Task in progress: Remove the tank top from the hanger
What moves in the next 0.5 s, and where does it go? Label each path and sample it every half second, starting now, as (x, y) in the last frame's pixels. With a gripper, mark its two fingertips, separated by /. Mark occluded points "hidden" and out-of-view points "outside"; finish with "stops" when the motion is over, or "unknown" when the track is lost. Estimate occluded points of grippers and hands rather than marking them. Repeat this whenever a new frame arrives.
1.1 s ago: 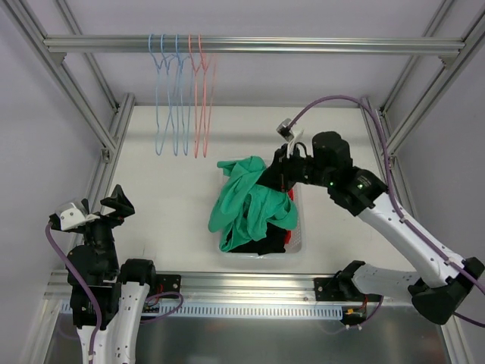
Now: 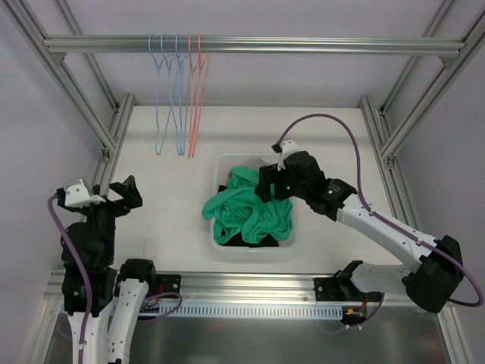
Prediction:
robot's left gripper: (99, 184)/(131, 175) (122, 190)/(152, 183)
robot's right gripper: (257, 190)/(276, 184) (317, 173)/(350, 169)

